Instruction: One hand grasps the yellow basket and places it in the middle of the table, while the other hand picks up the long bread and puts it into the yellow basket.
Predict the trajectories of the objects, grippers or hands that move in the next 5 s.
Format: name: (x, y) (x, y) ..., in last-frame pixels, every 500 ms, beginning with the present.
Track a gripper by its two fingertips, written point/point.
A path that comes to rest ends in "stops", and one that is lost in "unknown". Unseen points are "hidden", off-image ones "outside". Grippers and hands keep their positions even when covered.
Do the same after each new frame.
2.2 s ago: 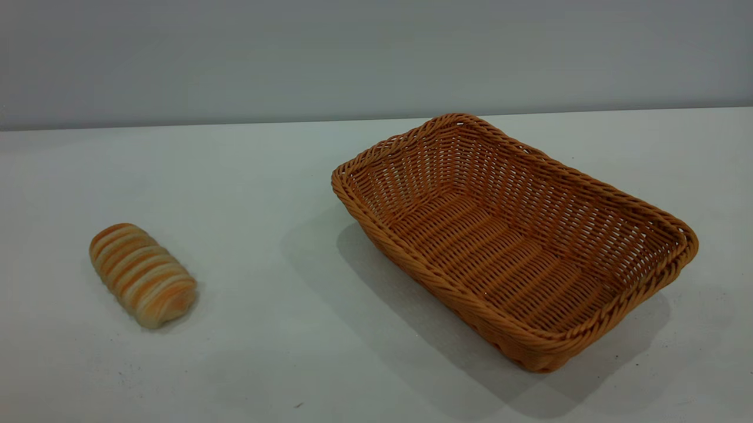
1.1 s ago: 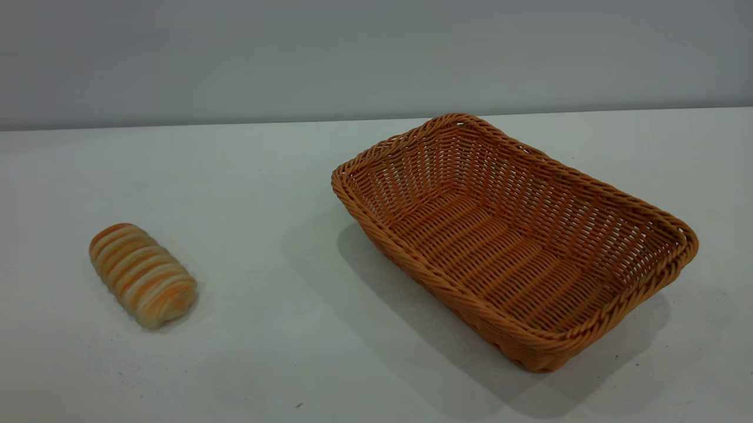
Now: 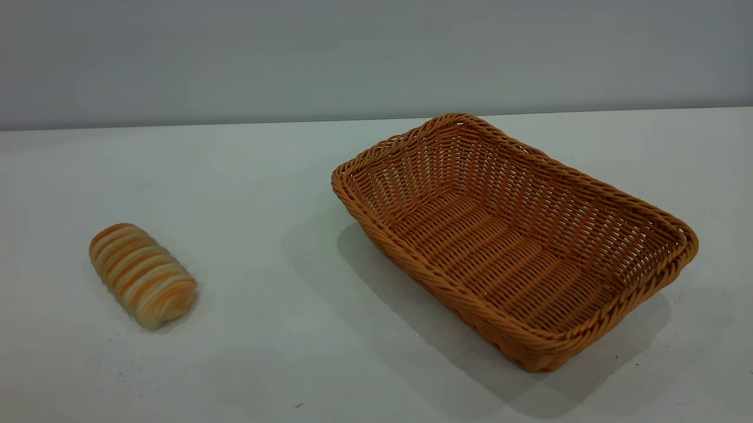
yellow-brown wicker basket: (514, 241) (514, 241) (514, 241) (514, 241) (514, 241) (514, 241) (510, 240) (474, 233) (408, 248) (371, 291) (351, 308)
robot's right gripper: outside outside outside (746, 224)/outside (649, 225)/(702, 257) (622, 279)/(672, 310) (592, 303)/(632, 332) (583, 304)/(604, 319) (505, 278)/(526, 286) (501, 287)/(523, 287) (485, 322)/(506, 321)

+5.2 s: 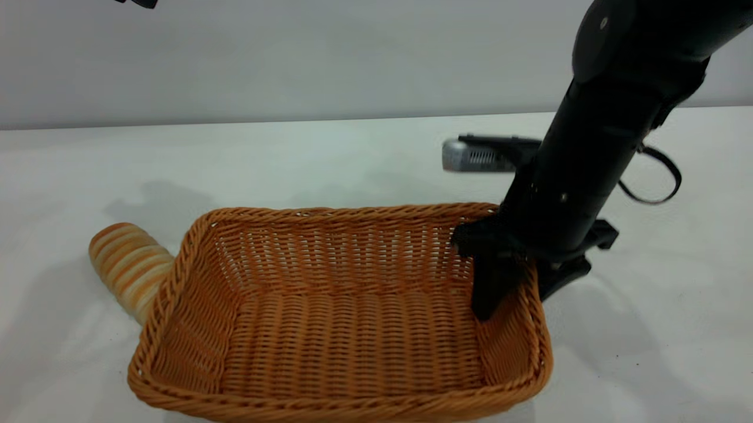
yellow-brown wicker basket: (345, 314) (356, 312) (366, 309) stops
long striped bread: (142, 275) (142, 275) (142, 275) (142, 275) (142, 275) (142, 273) (140, 268) (143, 136) (234, 202) (329, 277) (377, 318)
robot's left gripper: outside outside/(157, 3) (119, 42)/(147, 50) (70, 124)/(97, 129) (80, 212)/(106, 220) (106, 250)/(130, 259) (127, 254)/(128, 255) (122, 113)/(123, 114) (314, 121)/(315, 122) (352, 237)/(353, 239) (350, 187)/(367, 214)
robot's right gripper: (482, 313)/(515, 309) (544, 210)/(589, 203) outside outside outside outside outside outside outside outside outside

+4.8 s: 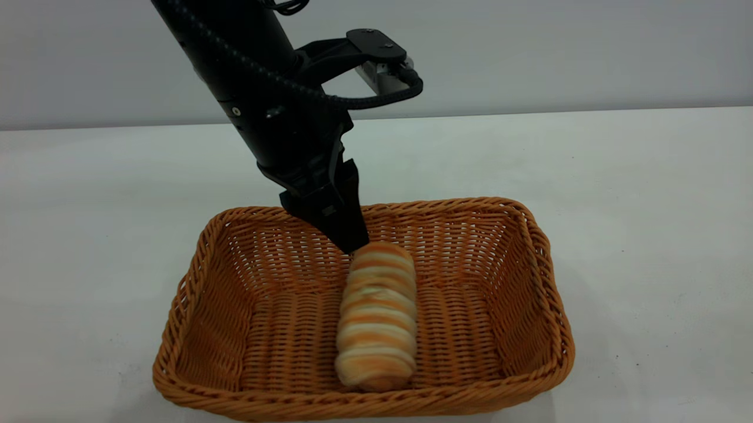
robot's left gripper: (349, 228)/(357, 247) outside outside outside outside outside outside outside outside outside outside

